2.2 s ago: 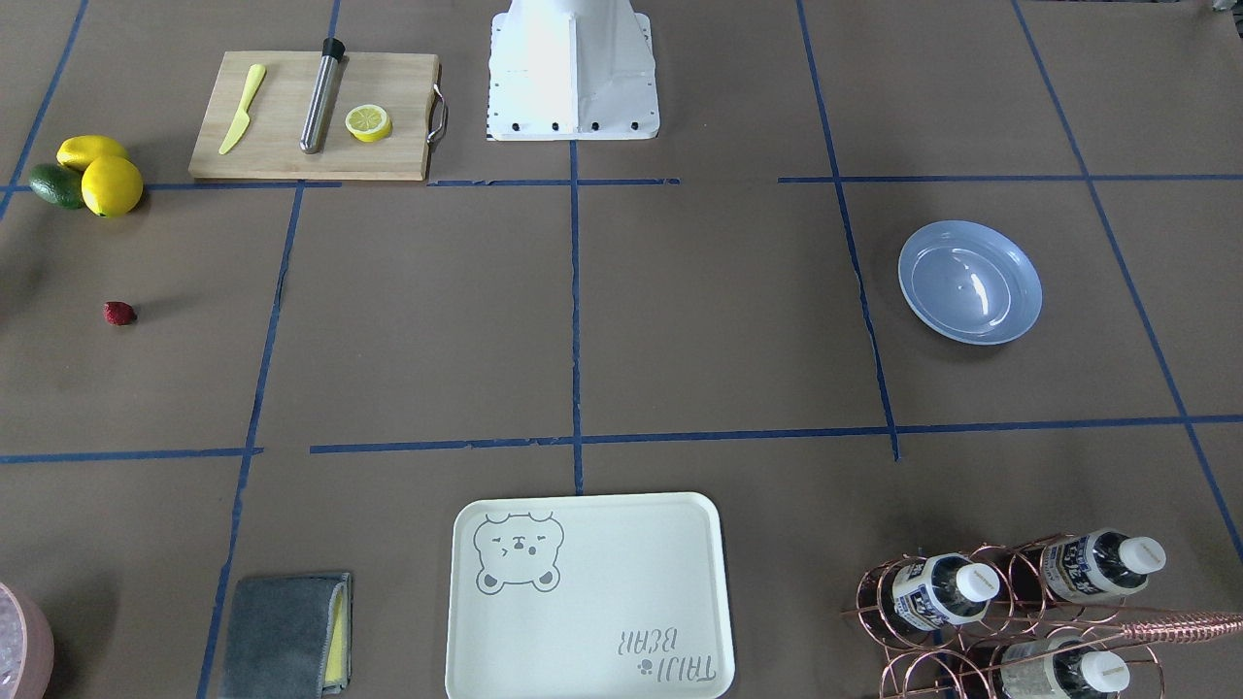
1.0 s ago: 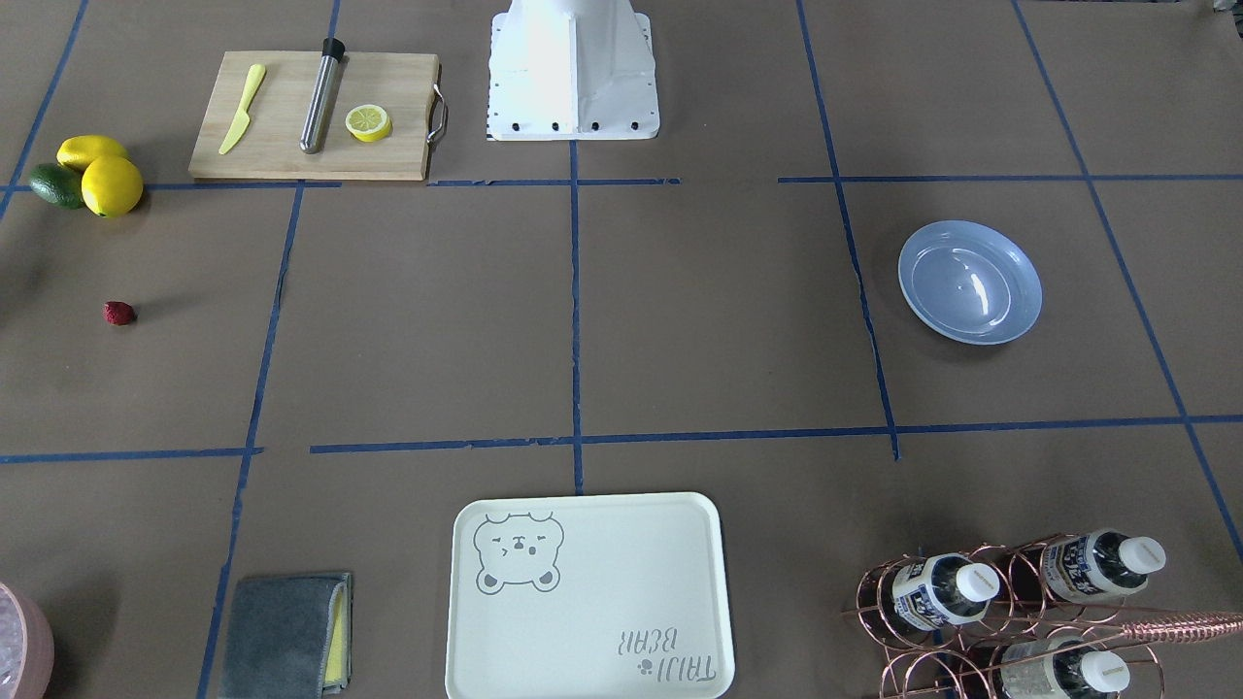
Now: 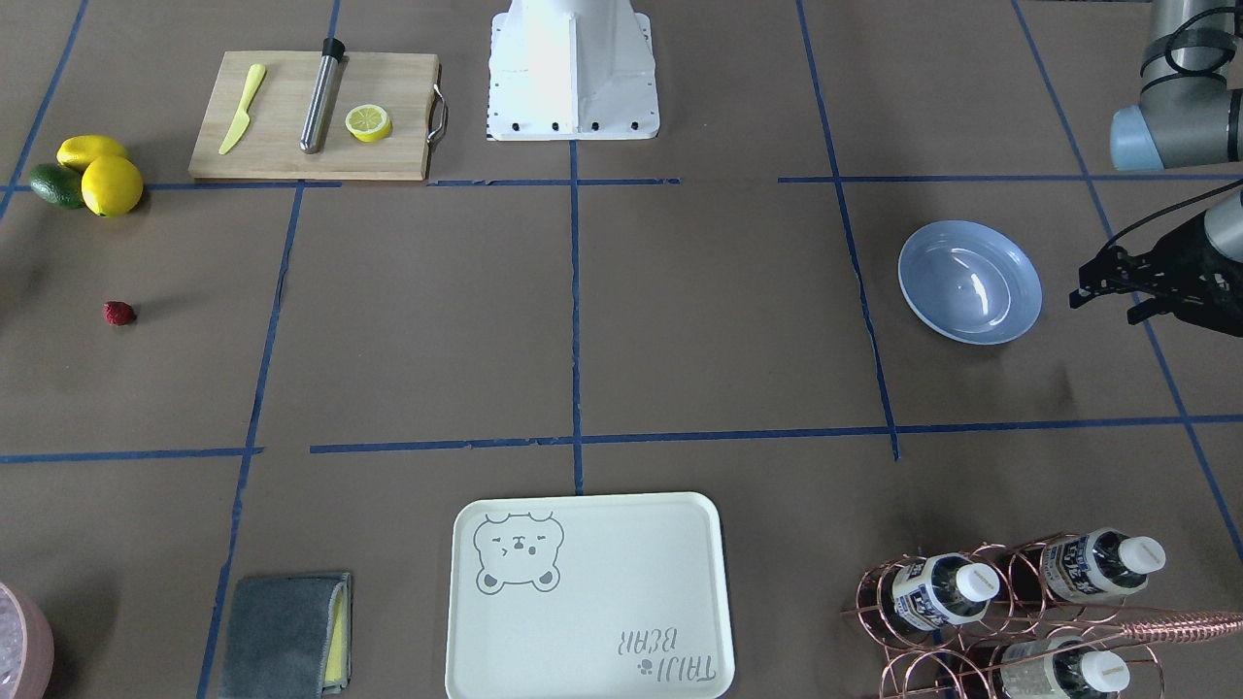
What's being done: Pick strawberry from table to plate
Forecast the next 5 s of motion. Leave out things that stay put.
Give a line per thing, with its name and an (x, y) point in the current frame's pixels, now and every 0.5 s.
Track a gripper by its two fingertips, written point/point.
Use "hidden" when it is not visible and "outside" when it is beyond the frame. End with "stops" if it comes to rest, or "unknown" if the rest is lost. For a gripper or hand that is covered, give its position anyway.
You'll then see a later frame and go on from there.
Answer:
light blue plate: (969, 282) (969, 282) (969, 282) (961, 287) (872, 279) (706, 255) (597, 250) (565, 262) (566, 268) stops
robot's left gripper: (1127, 318)/(1072, 302) (1072, 312)/(1023, 298) (1057, 310)/(1015, 297) (1037, 306)/(1024, 302) (1000, 302)/(998, 301) (818, 273)/(816, 272) (655, 251)/(653, 250) (635, 263)/(632, 262) (638, 270)/(634, 270) (652, 265)/(608, 257) (646, 258)/(601, 249)
robot's right gripper: outside outside outside outside outside outside outside outside outside (48, 231)/outside (108, 285)/(34, 296)

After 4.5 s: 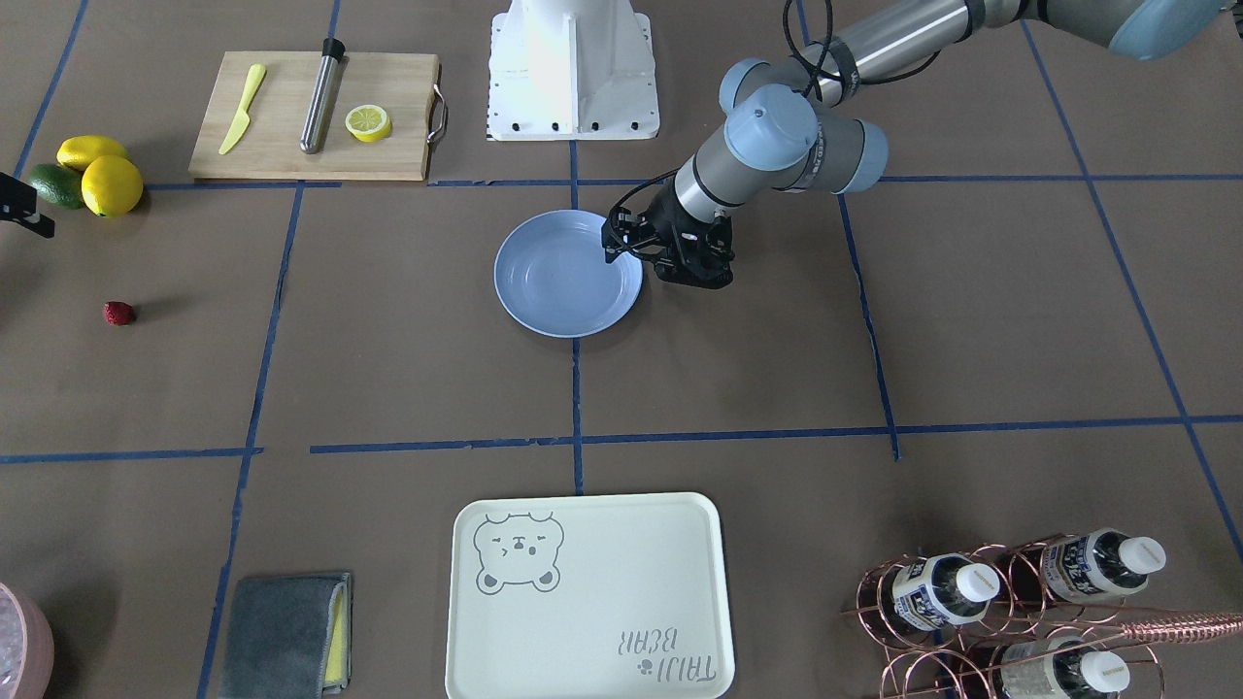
red strawberry: (118, 313) (118, 313) (118, 313) (120, 312) (131, 310) (143, 308) (177, 305) (315, 293) (452, 281) (555, 272) (561, 273)
robot's left gripper: (652, 265)/(607, 256) (646, 258)/(601, 248) (645, 256)/(600, 246) (646, 256)/(600, 247) (648, 260)/(601, 251) (649, 261)/(601, 252) (657, 248)/(609, 237) (725, 240)/(678, 228) (804, 248)/(753, 237) (815, 249)/(761, 237) (816, 249)/(761, 236)
robot's right gripper: (51, 233)/outside (108, 286)/(35, 297) (136, 298)/(65, 309) (146, 303)/(83, 313) (149, 308)/(92, 317) (139, 314)/(115, 318) (198, 308)/(174, 313) (399, 291)/(378, 292) (546, 272)/(525, 270) (570, 279)/(550, 276) (575, 279)/(555, 276)

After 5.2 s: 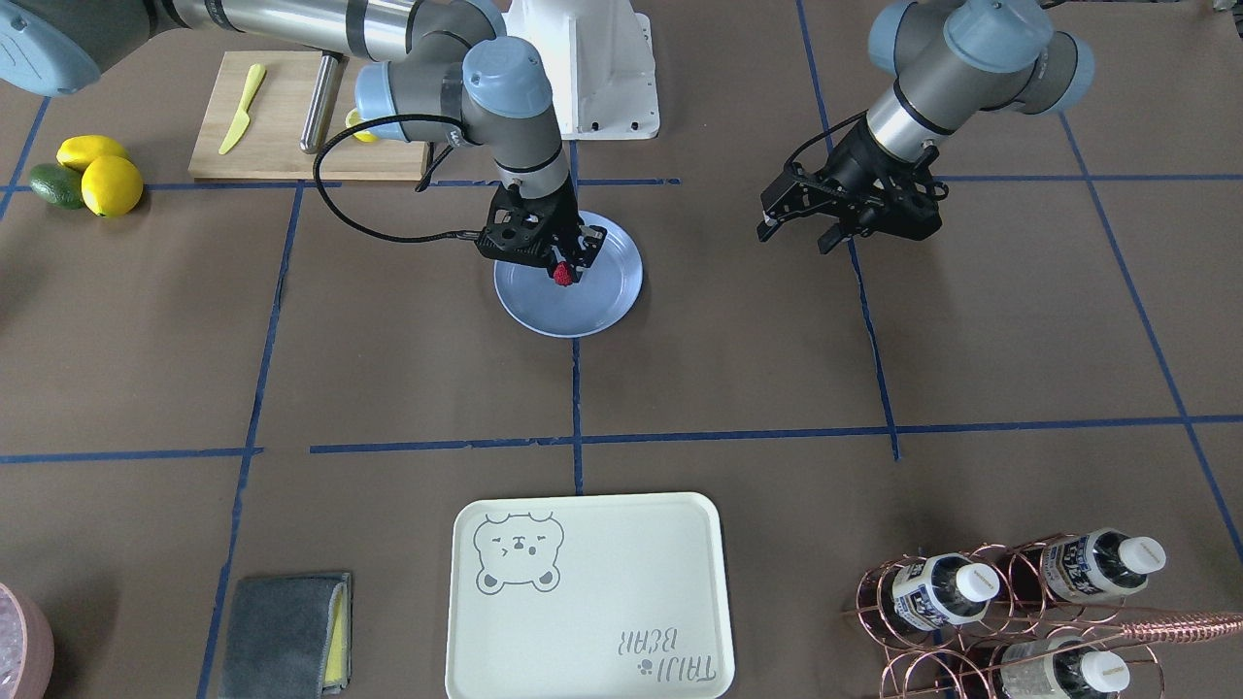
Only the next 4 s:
robot's left gripper: (817, 249)/(761, 236) (818, 249)/(761, 236) (818, 249)/(761, 236) (854, 257)/(795, 241) (995, 269)/(930, 245) (1201, 258)/(1125, 229) outside outside outside
robot's right gripper: (576, 278)/(556, 275) (578, 280)/(553, 275) (596, 268)/(536, 257) (469, 238)/(405, 230) (200, 238)/(126, 243) outside outside stops

